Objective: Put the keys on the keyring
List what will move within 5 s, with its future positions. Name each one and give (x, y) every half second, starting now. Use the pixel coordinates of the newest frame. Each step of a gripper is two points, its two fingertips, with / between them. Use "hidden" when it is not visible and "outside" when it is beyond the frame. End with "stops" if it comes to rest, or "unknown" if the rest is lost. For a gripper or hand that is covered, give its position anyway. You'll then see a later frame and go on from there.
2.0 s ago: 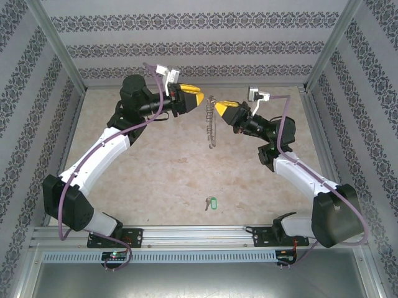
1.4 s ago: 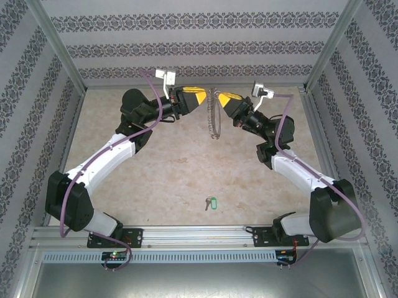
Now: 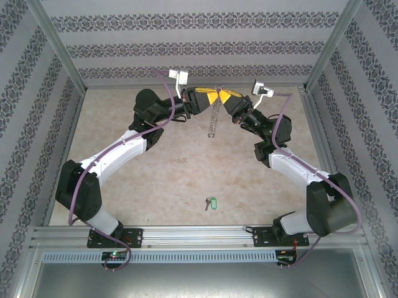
large metal keyring with small rings: (215, 112) (217, 112) (218, 112) (216, 112) (215, 114) (217, 121) (219, 129) (219, 136) stops
robot's left gripper: (216, 93)/(217, 95) (213, 91)/(214, 94) (214, 92)/(216, 95) (216, 91)/(218, 94) (217, 92)/(217, 92) (219, 103)/(219, 103) (217, 109)/(217, 110) (219, 120)/(219, 120) stops
robot's right gripper: (221, 92)/(221, 92) (221, 92)/(221, 92) (221, 92)/(221, 92) (220, 92)/(220, 92) (220, 92)/(220, 92) (240, 96)/(240, 93) (235, 119)/(236, 116) (232, 125)/(233, 121) (225, 124)/(225, 120) (224, 123)/(224, 120) (222, 119)/(222, 119)

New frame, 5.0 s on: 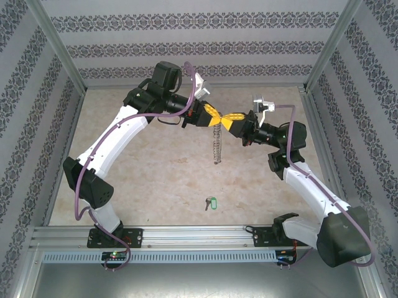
large metal keyring with small rings: (218, 138) (219, 135) (219, 129) (221, 125) (220, 122) (223, 123) (224, 121) (222, 124) (219, 127) (217, 131) (217, 133)
robot's left gripper: (220, 121)/(220, 121) (216, 110)/(218, 118) (213, 95)/(214, 99) (217, 97)/(218, 101) (221, 101)/(222, 105) (223, 104)/(223, 104) (223, 104)/(223, 104) (224, 106)/(224, 106) (221, 115)/(221, 115) (219, 120)/(219, 120) (219, 121)/(219, 122)
robot's right gripper: (222, 119)/(222, 119) (223, 114)/(223, 114) (225, 106)/(226, 106) (226, 103)/(226, 103) (226, 101)/(226, 101) (225, 101)/(225, 101) (226, 101)/(227, 98) (236, 104)/(237, 100) (231, 119)/(231, 114) (226, 120)/(226, 117) (224, 120)/(224, 117)

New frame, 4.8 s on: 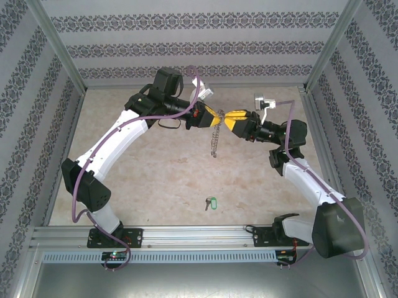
large metal keyring with small rings: (216, 133) (217, 133) (220, 133) (220, 132) (221, 122) (220, 122) (222, 121) (223, 122) (221, 125) (219, 133) (218, 138)
robot's left gripper: (219, 121)/(219, 121) (219, 121)/(219, 122) (219, 118)/(220, 120) (207, 102)/(211, 108) (213, 97)/(214, 100) (219, 101)/(220, 103) (222, 103)/(223, 105) (224, 103)/(224, 103) (223, 105)/(223, 105) (218, 118)/(218, 118) (217, 122)/(217, 122)
robot's right gripper: (225, 120)/(225, 116) (224, 120)/(224, 118) (224, 118)/(224, 118) (226, 111)/(226, 111) (227, 102)/(227, 102) (228, 101)/(228, 101) (226, 101)/(227, 101) (227, 101)/(227, 101) (236, 103)/(236, 100) (228, 117)/(227, 113) (223, 120)/(223, 117)

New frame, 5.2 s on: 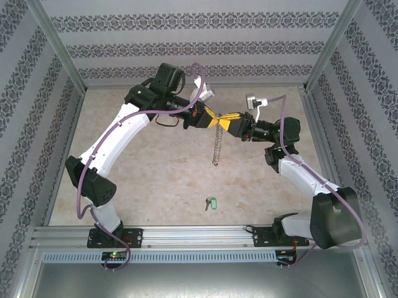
large metal keyring with small rings: (218, 139) (218, 135) (218, 132) (220, 127) (221, 123) (221, 123) (221, 123) (222, 123) (222, 126) (220, 129) (214, 130)
robot's left gripper: (217, 122)/(217, 123) (217, 119)/(218, 122) (209, 102)/(211, 106) (213, 95)/(214, 96) (221, 98)/(221, 99) (221, 97)/(223, 100) (222, 100)/(223, 102) (224, 102)/(224, 103) (225, 108)/(225, 108) (218, 117)/(218, 117) (213, 119)/(213, 119)
robot's right gripper: (220, 121)/(220, 119) (220, 120)/(220, 120) (223, 114)/(223, 114) (226, 104)/(226, 104) (227, 102)/(227, 102) (227, 101)/(227, 101) (227, 101)/(227, 101) (226, 101)/(226, 101) (237, 103)/(238, 99) (239, 117)/(240, 113) (230, 125)/(229, 122)

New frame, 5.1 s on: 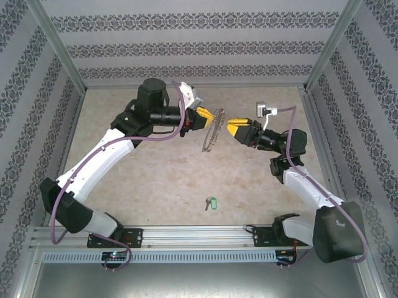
large metal keyring with small rings: (213, 130) (211, 138) (207, 137) (203, 143) (194, 145) (190, 143) (189, 142) (189, 140) (191, 140) (196, 140) (208, 142)
key with green tag: (211, 203) (211, 203) (211, 203) (211, 203) (211, 203) (211, 203) (211, 203) (211, 203) (216, 186) (224, 158) (228, 137)
robot's left gripper: (213, 119)/(213, 119) (212, 119)/(212, 119) (209, 121)/(209, 122) (202, 133)/(202, 133) (192, 129)/(192, 129) (188, 128)/(188, 128) (186, 127)/(186, 127) (186, 126)/(186, 126) (186, 127)/(186, 127) (193, 125)/(193, 125) (209, 127)/(209, 127)
robot's right gripper: (228, 126)/(228, 123) (226, 126)/(226, 123) (228, 138)/(231, 138) (221, 175)/(226, 176) (210, 194)/(216, 193) (207, 196)/(214, 193) (209, 198)/(214, 196) (211, 197)/(211, 197) (216, 182)/(216, 182) (226, 151)/(226, 151) (228, 130)/(229, 130)

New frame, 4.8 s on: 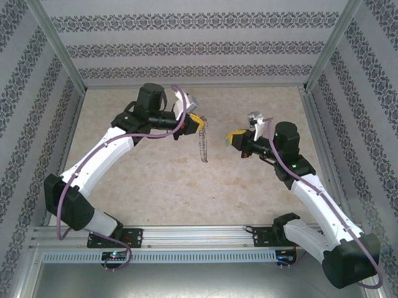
large metal keyring with small rings: (203, 139) (216, 147) (215, 146) (215, 146) (215, 148) (216, 146) (217, 145) stops
key with green tag: (228, 140) (228, 130) (225, 133) (222, 136) stops
robot's left gripper: (203, 125)/(203, 125) (215, 129)/(215, 130) (217, 130)/(217, 131) (218, 131)/(218, 131) (218, 131)/(218, 131) (218, 131)/(218, 131) (218, 129)/(218, 129) stops
robot's right gripper: (228, 135)/(228, 135) (230, 123)/(230, 123) (227, 124)/(227, 124) (223, 130)/(223, 129) (221, 130)/(221, 130) (221, 128)/(221, 128) (224, 129)/(225, 129) (224, 132)/(224, 132) (226, 136)/(230, 132) (229, 133)/(232, 128) (222, 132)/(223, 129)

